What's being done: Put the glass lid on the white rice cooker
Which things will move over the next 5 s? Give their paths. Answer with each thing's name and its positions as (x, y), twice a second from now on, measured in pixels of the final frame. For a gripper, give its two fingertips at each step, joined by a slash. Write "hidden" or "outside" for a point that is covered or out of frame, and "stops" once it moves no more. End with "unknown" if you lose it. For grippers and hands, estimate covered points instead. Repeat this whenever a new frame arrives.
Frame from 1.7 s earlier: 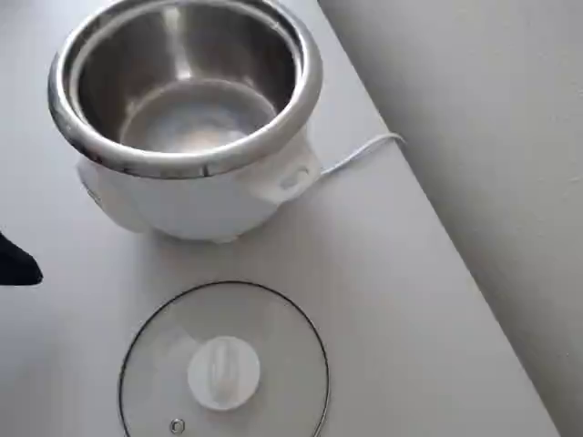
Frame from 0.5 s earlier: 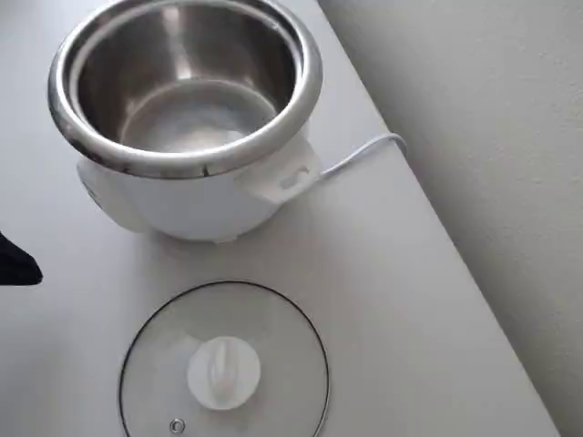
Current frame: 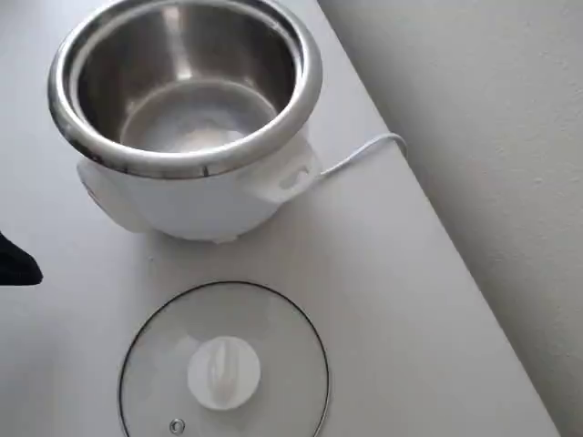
glass lid with white knob: (224, 381) (224, 381) (224, 381) (224, 381) (224, 381) (224, 381) (224, 381) (204, 384) (184, 387) (124, 295) (49, 157)
black robot gripper: (41, 276)/(39, 281) (41, 276)/(39, 281) (49, 277)/(47, 284) (90, 281)/(85, 298) (152, 302)/(139, 323) (244, 351)/(219, 364) (240, 370)/(221, 371) (215, 370)/(200, 371) (190, 370)/(178, 371) (117, 222)/(97, 225) outside

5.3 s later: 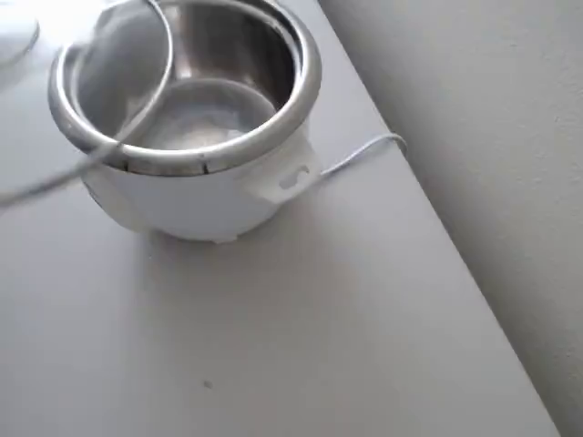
glass lid with white knob: (5, 71) (76, 65) (148, 59) (179, 59) (183, 63) stops
black robot gripper: outside outside (185, 0)/(169, 8) (190, 3)/(172, 13) (198, 9)/(177, 20) (204, 15)/(181, 27) (196, 26)/(174, 37) (145, 58)/(130, 69) (94, 91)/(87, 101) (53, 130)/(52, 140) (52, 194)/(50, 203)

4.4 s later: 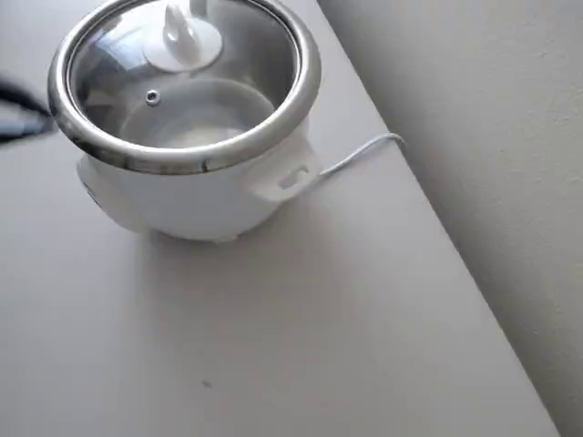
black robot gripper: (53, 117)/(52, 127) (52, 181)/(51, 190) (51, 246)/(49, 253) (51, 285)/(48, 290) stops

